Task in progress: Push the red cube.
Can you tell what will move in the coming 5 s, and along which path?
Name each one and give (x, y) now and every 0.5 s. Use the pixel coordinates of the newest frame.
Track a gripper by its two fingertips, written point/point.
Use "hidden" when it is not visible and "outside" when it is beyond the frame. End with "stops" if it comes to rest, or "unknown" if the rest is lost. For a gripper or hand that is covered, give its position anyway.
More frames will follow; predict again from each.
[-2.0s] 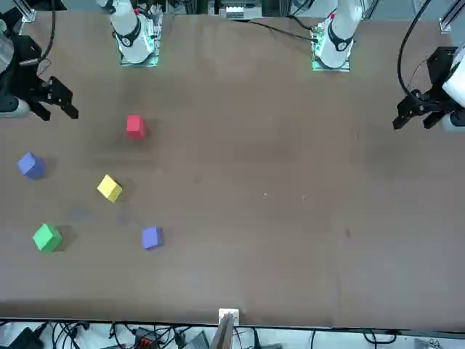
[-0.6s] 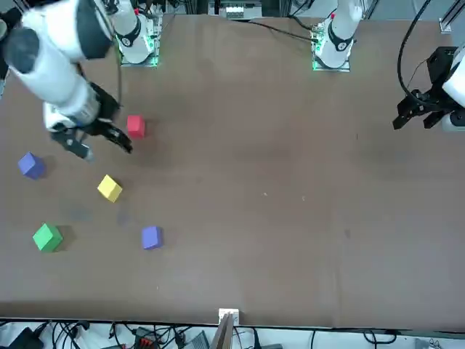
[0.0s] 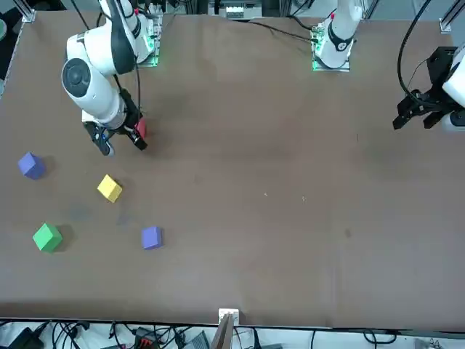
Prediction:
red cube: (136, 127) (136, 127) (136, 127) (136, 127) (136, 127) (136, 127) (136, 127) (136, 127) (134, 127) (126, 127) (116, 128)
left gripper: (144, 148)/(107, 154) (147, 147)/(113, 147) (151, 141)/(121, 139) (151, 138)/(122, 132) (148, 137)/(134, 131) (146, 137)/(134, 130) (144, 137)/(134, 131) (142, 137)/(132, 132) (139, 138)/(130, 134) (132, 139)/(124, 135) (124, 140)/(115, 136)

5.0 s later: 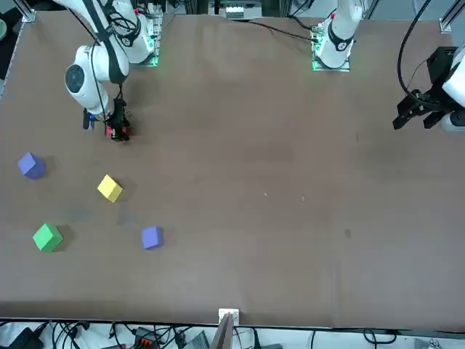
red cube: (116, 128) (106, 127) (95, 126) (85, 125) (77, 124) (69, 123) (62, 123) (55, 123) (49, 122) stops
left gripper: (124, 140)/(115, 136) (112, 138)/(103, 135) (101, 136)/(91, 133) (90, 134)/(80, 131) (82, 132)/(71, 130) (75, 132)/(64, 129) (69, 132)/(57, 129) (63, 131)/(51, 128) (57, 130)/(45, 127) stops

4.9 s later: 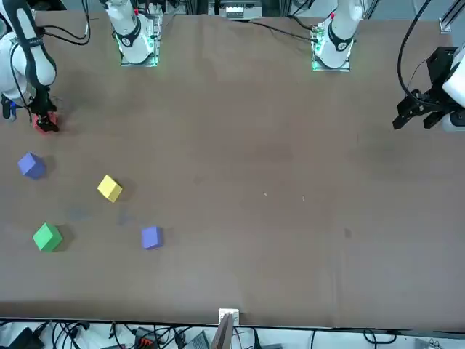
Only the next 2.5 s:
left gripper: (55, 130)/(42, 127) (57, 124)/(45, 124) (54, 127)/(37, 123) (52, 130)/(28, 123) (55, 129)/(27, 123) (64, 125)/(34, 124)

